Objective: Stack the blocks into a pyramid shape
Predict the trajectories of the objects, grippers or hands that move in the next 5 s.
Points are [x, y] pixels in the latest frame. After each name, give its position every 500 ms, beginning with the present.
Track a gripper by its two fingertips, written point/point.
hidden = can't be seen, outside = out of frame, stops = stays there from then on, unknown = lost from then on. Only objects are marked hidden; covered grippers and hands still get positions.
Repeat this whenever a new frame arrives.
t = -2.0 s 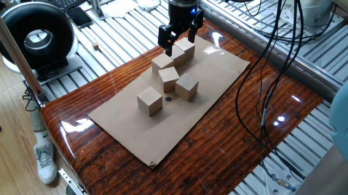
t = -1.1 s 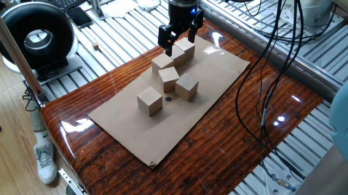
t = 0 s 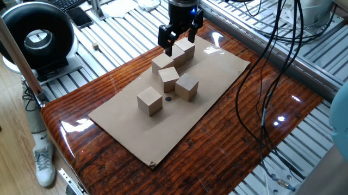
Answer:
gripper: [170, 55]/[190, 43] [170, 55]/[190, 43] [170, 55]/[190, 43] [180, 52]/[180, 52] [177, 48]/[177, 48] [180, 56]/[180, 56] [184, 63]/[186, 62] [177, 69]/[195, 55] [193, 73]/[207, 58] [190, 78]/[204, 63] [181, 78]/[195, 63]

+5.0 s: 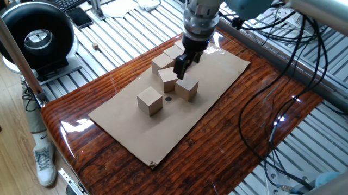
gripper: [180, 78]/[195, 63] [174, 79]/[189, 65] [178, 79]/[193, 65] [179, 85]/[193, 71] [181, 87]/[194, 73] [183, 87]/[196, 73] [184, 93]/[196, 78] [183, 94]/[193, 80] [183, 92]/[187, 86] [191, 73]/[192, 73] [187, 61]/[187, 61]

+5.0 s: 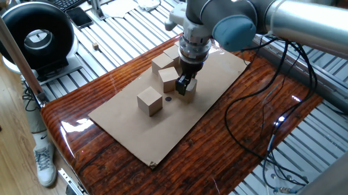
wooden cube: [186, 89] [186, 89] [182, 44] [183, 42] [183, 42] [183, 42] [182, 42] [174, 38] [178, 38] [181, 38] [181, 39]
gripper: [184, 91]/[187, 86] [191, 71]/[191, 71] [186, 61]/[186, 60] [183, 62]/[183, 61] [182, 45]/[182, 45] [182, 42]/[183, 42] [184, 43]/[184, 43] [179, 42]/[179, 42] [173, 41]/[174, 41] [174, 37]/[174, 37] [181, 40]/[181, 40]

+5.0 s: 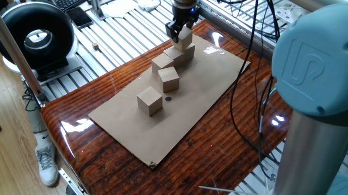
gripper: [181, 39]/[181, 39] [177, 41]/[179, 39] [173, 43]/[181, 38] [172, 45]/[183, 38] [170, 45]/[185, 35] [169, 44]/[185, 34] [168, 41]/[184, 31] [160, 44]/[177, 36] [153, 48]/[174, 42] [152, 59]/[174, 54] [154, 69]/[176, 63]

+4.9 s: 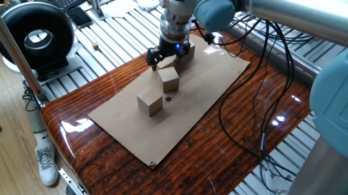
wooden cube: [169, 80] [169, 80] [169, 80] [169, 80] [169, 77] [170, 76] [170, 76] [171, 61] [172, 46] [169, 43] [167, 41]
gripper: [154, 68]/[175, 63] [156, 74]/[176, 68] [157, 77]/[173, 72] [161, 77]/[168, 76] [163, 73]/[168, 72] [160, 63]/[164, 62] [164, 52]/[168, 51] [166, 47]/[170, 45] [165, 44]/[169, 42] [162, 40]/[166, 38] [160, 38]/[164, 36]

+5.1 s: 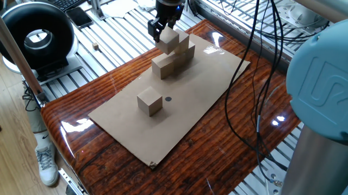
wooden cube: [167, 41] [167, 41] [167, 44] [166, 50] stops
gripper: [160, 39]/[164, 36] [160, 39]/[164, 36] [157, 42]/[169, 34] [157, 42]/[170, 32] [156, 42]/[170, 32] [150, 44]/[165, 36] [137, 54]/[157, 46] [128, 74]/[150, 66] [135, 88]/[157, 80] [138, 97]/[159, 90] [140, 104]/[158, 96]

